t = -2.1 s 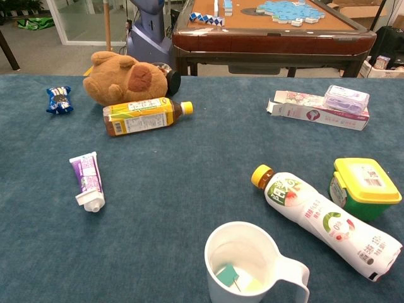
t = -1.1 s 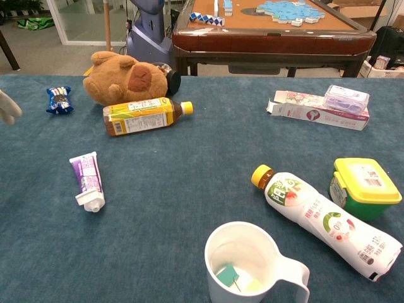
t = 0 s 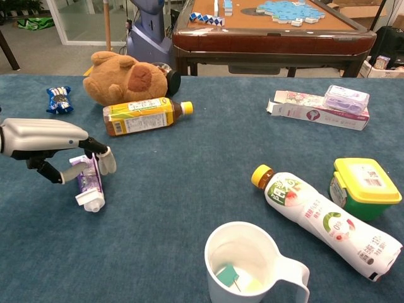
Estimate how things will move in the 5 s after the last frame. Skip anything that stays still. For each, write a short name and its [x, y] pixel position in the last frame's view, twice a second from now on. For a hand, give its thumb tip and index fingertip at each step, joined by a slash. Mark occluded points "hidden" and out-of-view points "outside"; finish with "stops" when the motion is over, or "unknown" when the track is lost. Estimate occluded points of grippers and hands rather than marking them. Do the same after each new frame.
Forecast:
purple toothpaste tube: [88, 182] [73, 183] [68, 184] [68, 184] [68, 184] [68, 184] [68, 184] [67, 182] [68, 163] [82, 128] [113, 109]
left robot hand: [85, 165]/[114, 170] [60, 162]/[88, 168] [38, 157]/[69, 158] [47, 179]/[84, 152] [53, 187]/[89, 160] [52, 190]/[83, 168] [54, 195]/[83, 174] [54, 191]/[76, 173] [57, 170]/[71, 154] [73, 137]/[85, 119] [103, 119]/[114, 98]

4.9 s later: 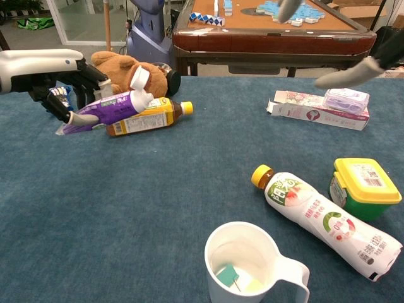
purple toothpaste tube: [109, 110] [133, 107] [141, 104] [134, 100] [130, 92] [133, 92] [152, 89] [153, 84] [151, 80] [149, 79] [147, 78]
left robot hand: [98, 119]/[109, 98] [121, 116]/[133, 95] [130, 112]/[140, 92] [123, 107]/[133, 87] [118, 101]/[126, 80] [120, 105]/[126, 81] [140, 100]/[145, 78] [141, 95]/[145, 71] [138, 90]/[142, 66] stops
right robot hand: [317, 83]/[282, 20] [209, 85]/[188, 34] [182, 105]/[167, 59] [198, 110]/[184, 68] [190, 113]/[180, 73] [182, 51]/[180, 0] [146, 17]/[167, 0] [145, 23]/[163, 4] [138, 24]/[147, 6] [127, 18]/[137, 2] [121, 11]/[131, 0]

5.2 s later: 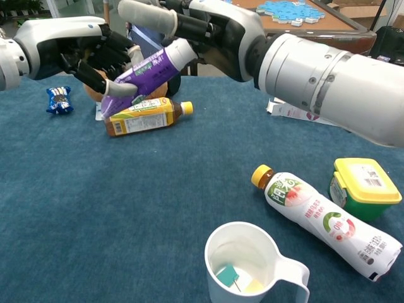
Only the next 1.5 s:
purple toothpaste tube: [146, 78] [125, 101] [100, 146] [92, 170]
left robot hand: [136, 90]/[140, 64] [116, 109]/[123, 88] [91, 146]/[105, 131] [82, 160]/[103, 149]
right robot hand: [120, 8]/[129, 0] [165, 6]/[176, 0] [244, 25]/[246, 0] [294, 40]/[287, 0]

